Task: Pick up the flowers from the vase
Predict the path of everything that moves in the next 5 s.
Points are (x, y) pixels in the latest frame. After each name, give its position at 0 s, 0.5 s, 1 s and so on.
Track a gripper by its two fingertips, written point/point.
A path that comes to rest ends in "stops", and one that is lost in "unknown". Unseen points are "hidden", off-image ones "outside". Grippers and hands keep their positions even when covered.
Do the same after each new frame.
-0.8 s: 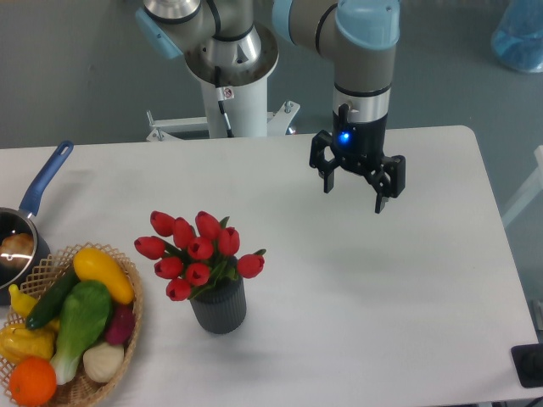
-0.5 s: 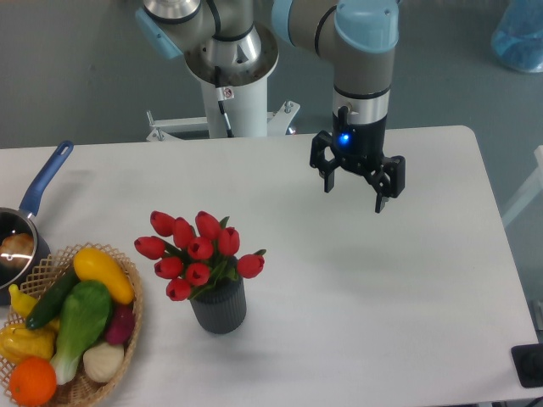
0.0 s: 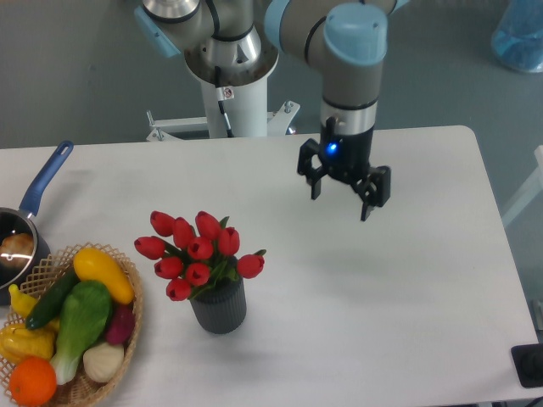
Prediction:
red tulip bouquet: (200, 259) (200, 259) (200, 259) (200, 259) (196, 261) (191, 262) (201, 254) (219, 229) (238, 204) (263, 183) (310, 172)
gripper: (366, 214)/(320, 195) (320, 245)/(278, 221) (264, 267)/(225, 235) (236, 273)/(197, 237) (227, 282)/(194, 250) (212, 273)/(206, 268) (218, 268)/(211, 262) (229, 247)/(221, 241) (238, 232)/(230, 225) (255, 210)/(244, 200) (317, 196)/(304, 188)

